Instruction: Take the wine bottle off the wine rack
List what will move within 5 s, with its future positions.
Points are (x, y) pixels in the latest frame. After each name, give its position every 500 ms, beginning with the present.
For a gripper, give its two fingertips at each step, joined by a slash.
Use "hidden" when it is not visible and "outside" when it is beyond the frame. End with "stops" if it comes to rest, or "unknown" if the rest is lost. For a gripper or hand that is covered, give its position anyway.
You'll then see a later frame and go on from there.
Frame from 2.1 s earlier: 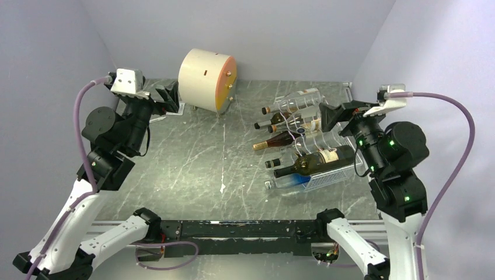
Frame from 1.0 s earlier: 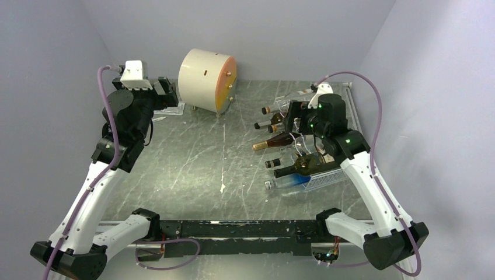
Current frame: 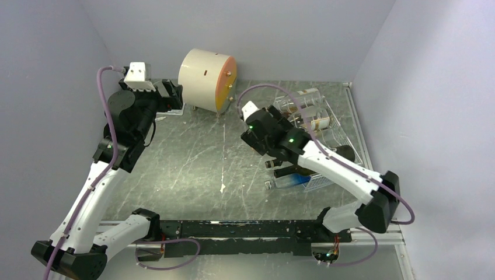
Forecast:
clear labelled bottle with black cap: (304, 125) (304, 125) (304, 125) (304, 125) (304, 125) (304, 121) (298, 118) (292, 115) hidden (236, 126) (207, 122)
robot's left gripper: (154, 85)/(181, 85) (155, 86)/(181, 86) (156, 87)/(182, 87) (156, 87)/(183, 87) (158, 88)/(183, 88) (159, 88)/(185, 88) (161, 89)/(186, 89) (163, 89)/(188, 89) (161, 89)/(187, 89) (153, 89)/(179, 87) (137, 94)/(163, 87)
robot's right gripper: (262, 140)/(280, 123) (268, 140)/(280, 123) (276, 136)/(283, 121) (279, 128)/(284, 116) (281, 123)/(283, 117) (284, 118)/(288, 113) (283, 109)/(290, 105) (283, 101)/(291, 97) (263, 91)/(271, 86) (222, 102)/(229, 98) (196, 100)/(202, 97)

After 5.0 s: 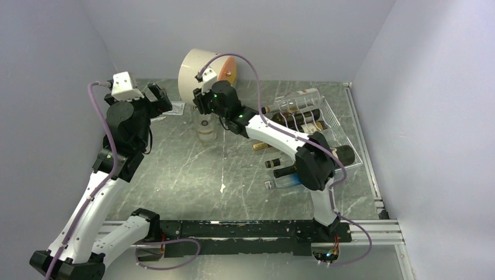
robot's right gripper: (194, 99)/(199, 95) (184, 97)/(189, 93) (174, 85)/(193, 72) (227, 97)/(248, 81) (260, 115)/(268, 94) (263, 114)/(267, 93) (269, 110)/(272, 92) (271, 108)/(272, 93) (271, 106)/(271, 99) (277, 98)/(279, 92) (275, 92)/(280, 86)

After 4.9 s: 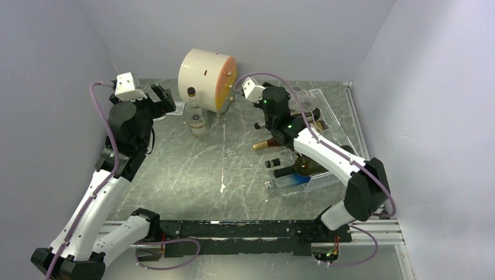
clear glass bottle with cork stopper: (288, 101) hidden hidden (229, 121) (227, 119) (223, 118) stops
robot's right gripper: (277, 92)/(281, 87) (255, 90)/(260, 84) (230, 96)/(236, 90) (218, 103)/(223, 99) (216, 101)/(221, 97) (211, 98)/(217, 94) (204, 94)/(221, 80) (233, 120)/(248, 96) (281, 180)/(283, 153) (288, 187)/(287, 163) (284, 177)/(283, 161)

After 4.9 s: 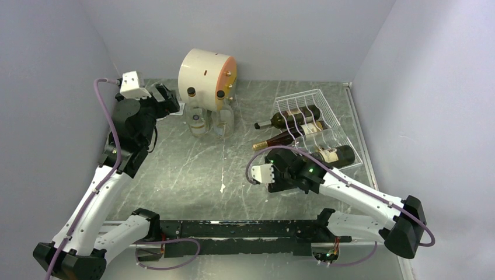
olive green wine bottle with cream label: (319, 162) (319, 162) (320, 161) (322, 160) hidden (226, 141) (194, 140) (178, 128) stops
robot's left gripper: (148, 95)/(173, 90) (148, 95)/(173, 89) (148, 95)/(173, 89) (147, 85)/(173, 79) (135, 71)/(162, 64) (128, 75)/(157, 68) (114, 78)/(142, 69) stops
robot's right gripper: (284, 178)/(282, 160) (287, 172)/(285, 163) (290, 166)/(289, 160) (297, 152)/(300, 145) (295, 128)/(301, 121) (227, 126)/(230, 119) (177, 125)/(181, 119) (160, 112)/(165, 108) (158, 111)/(166, 104) (159, 108)/(174, 93) (215, 127)/(230, 103)

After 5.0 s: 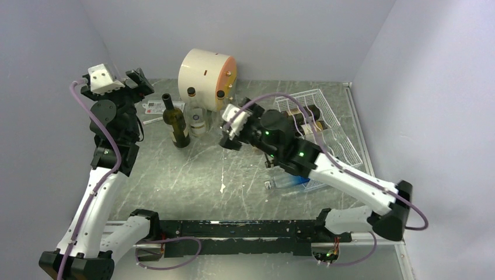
clear uncapped glass bottle: (311, 144) (311, 144) (311, 144) (311, 144) (310, 142) (308, 137) (296, 124) (263, 127) (222, 132) (203, 132) (199, 131)
robot's left gripper: (111, 78)/(140, 68) (118, 79)/(146, 70) (122, 80)/(150, 71) stops
robot's right gripper: (223, 130)/(237, 105) (268, 162)/(270, 139) (286, 160)/(287, 139) (289, 153)/(290, 136) (290, 147)/(290, 139) (290, 138)/(291, 132) (292, 114)/(297, 108) (245, 111)/(251, 105) (200, 120)/(205, 114) (188, 113)/(193, 108) (185, 120)/(194, 111)

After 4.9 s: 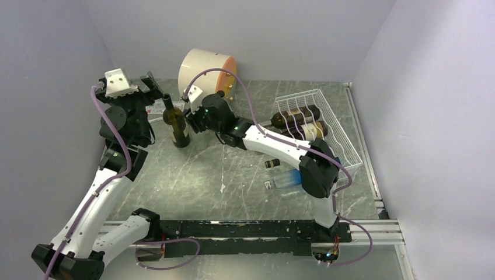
dark wine bottle with brown label: (292, 118) (292, 118) (292, 118) (292, 118) (292, 118) (292, 118) (292, 118) (286, 120) (270, 126) (250, 138) (233, 142)
robot's right gripper: (186, 120)/(193, 112) (190, 121)/(205, 103) (243, 140)/(256, 118) (258, 143)/(263, 124) (264, 128)/(266, 112) (264, 130)/(262, 117) (263, 128)/(261, 120) (257, 129)/(256, 123) (242, 136)/(241, 130) (223, 148)/(223, 142) (203, 142)/(205, 135)

